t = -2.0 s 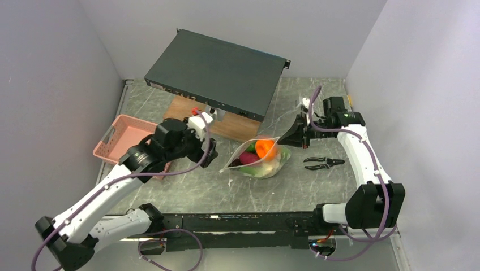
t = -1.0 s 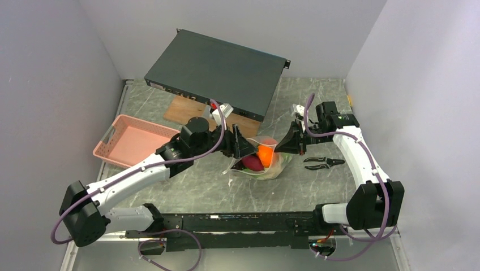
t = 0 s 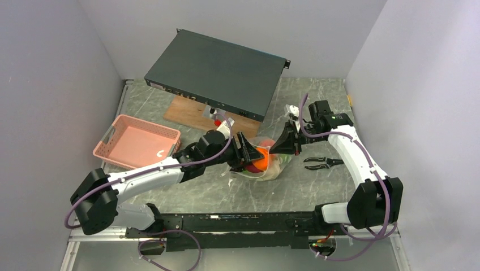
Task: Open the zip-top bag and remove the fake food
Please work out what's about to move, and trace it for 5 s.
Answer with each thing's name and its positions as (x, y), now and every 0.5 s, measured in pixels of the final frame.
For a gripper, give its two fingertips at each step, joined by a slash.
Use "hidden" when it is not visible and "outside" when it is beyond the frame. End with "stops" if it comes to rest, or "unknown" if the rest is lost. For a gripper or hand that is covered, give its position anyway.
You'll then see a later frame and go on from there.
orange fake fruit: (262, 159) (263, 159) (258, 158) (253, 156) (248, 151) (234, 142) (213, 137) (192, 135) (175, 137) (164, 139) (160, 140)
robot's left gripper: (253, 160)/(263, 156) (258, 156)/(265, 153) (253, 154)/(258, 153) (248, 152)/(253, 153) (243, 149)/(248, 152) (230, 140)/(234, 145) (208, 134)/(214, 139) (185, 134)/(192, 136) (167, 137)/(175, 136) (159, 137)/(167, 135) (155, 138)/(163, 136)

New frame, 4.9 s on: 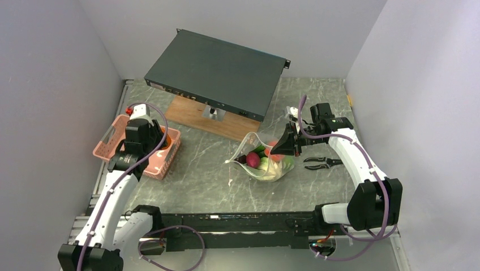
robot's left gripper: (156, 138)/(164, 136) (152, 142)/(159, 139) (149, 141)/(156, 138) (152, 143)/(158, 139) (155, 147)/(162, 139) (152, 145)/(163, 133) (148, 142)/(163, 130) (161, 142)/(174, 134) (183, 141)/(194, 138) (220, 144)/(230, 147) (248, 144)/(260, 147)

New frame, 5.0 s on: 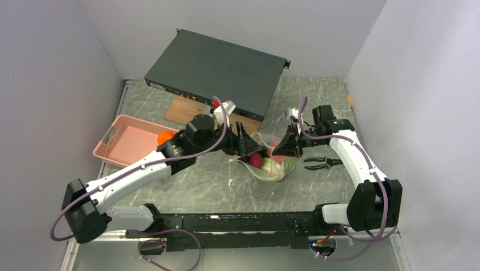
dark red fake sweet potato: (256, 159) (256, 160) (254, 162) hidden hidden hidden (251, 153) (249, 152) (246, 151) (243, 149) (223, 144)
pink fake peach: (277, 152) (277, 153) (277, 153) (274, 155) (271, 156) (273, 159) (275, 163) stops
whitish fake vegetable: (272, 168) (272, 168) (272, 171) (268, 173) (265, 175) (263, 175) stops
light green fake vegetable: (288, 163) (288, 163) (287, 165) (286, 167) (285, 168) (284, 172) (283, 176) stops
dark green fake vegetable: (263, 153) (263, 153) (262, 156) (257, 162) (253, 168) (253, 166) (253, 163) stops
robot's left gripper: (249, 145)/(261, 147) (253, 150)/(262, 150) (249, 158)/(259, 158) (244, 163)/(257, 162) (239, 167)/(253, 167) (240, 166)/(250, 167) (240, 160)/(250, 163) (239, 156)/(249, 161) (237, 153)/(245, 159) (231, 151)/(238, 158) (208, 145)/(217, 153)
robot's right gripper: (272, 153)/(272, 153) (272, 153)/(272, 153) (269, 155)/(269, 155) (265, 159)/(265, 159) stops

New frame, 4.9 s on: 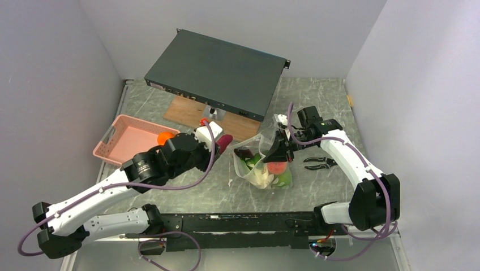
dark red fake sweet potato: (223, 144) hidden (175, 133) (172, 133) hidden hidden hidden hidden hidden hidden hidden
robot's left gripper: (210, 147)/(219, 154) (191, 140)/(201, 145) (172, 139)/(183, 142) (164, 141)/(176, 142) (160, 142)/(171, 141) (155, 144)/(166, 142) (153, 144)/(164, 141) (149, 144)/(158, 140) (143, 148)/(152, 143) (140, 148)/(147, 141) (142, 146)/(148, 138)

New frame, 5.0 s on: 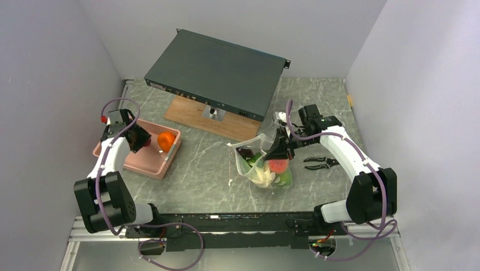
pink fake peach: (278, 165) (278, 165) (278, 165) (278, 165) (278, 165) (277, 168) (276, 168) (276, 168) (272, 170) stops
whitish fake vegetable: (263, 176) (263, 176) (263, 176) (263, 176) (262, 176) (262, 179) (260, 179) (259, 180) (256, 181) stops
light green fake vegetable: (283, 178) (283, 178) (283, 178) (283, 178) (283, 179) (283, 180) (282, 180) (282, 180) (280, 183) (279, 185) (277, 187)
robot's left gripper: (142, 145)/(148, 138) (143, 143)/(152, 133) (141, 144)/(153, 129) (141, 139)/(156, 125) (166, 147)/(180, 139) (204, 158)/(214, 159) (233, 156)/(243, 159) (241, 158)/(248, 159) (230, 158)/(239, 158) (226, 153)/(241, 152) (228, 150)/(244, 152)
robot's right gripper: (264, 158)/(264, 158) (265, 158)/(265, 158) (265, 158)/(265, 158) (265, 158)/(265, 158) (264, 159)/(264, 158) (263, 163)/(262, 163) (261, 166)/(261, 165) (261, 166)/(260, 166) (258, 167)/(258, 167) stops

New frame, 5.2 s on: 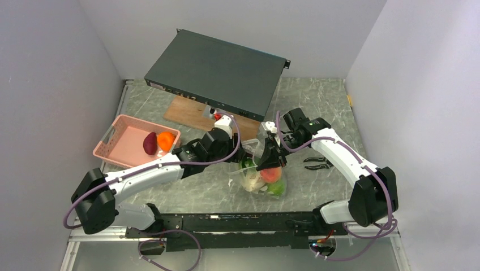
purple fake eggplant: (243, 156) (243, 155) (243, 155) (244, 155) (236, 154) (226, 149) (215, 146) (200, 145) hidden hidden hidden
robot's left gripper: (233, 150)/(244, 152) (237, 152)/(245, 156) (235, 151)/(240, 153) (234, 157)/(238, 159) (225, 156)/(230, 159) (213, 151)/(218, 155) (202, 148)/(207, 152) (188, 147)/(193, 151) (176, 148)/(182, 153) (170, 149)/(175, 154) (158, 150)/(163, 155)

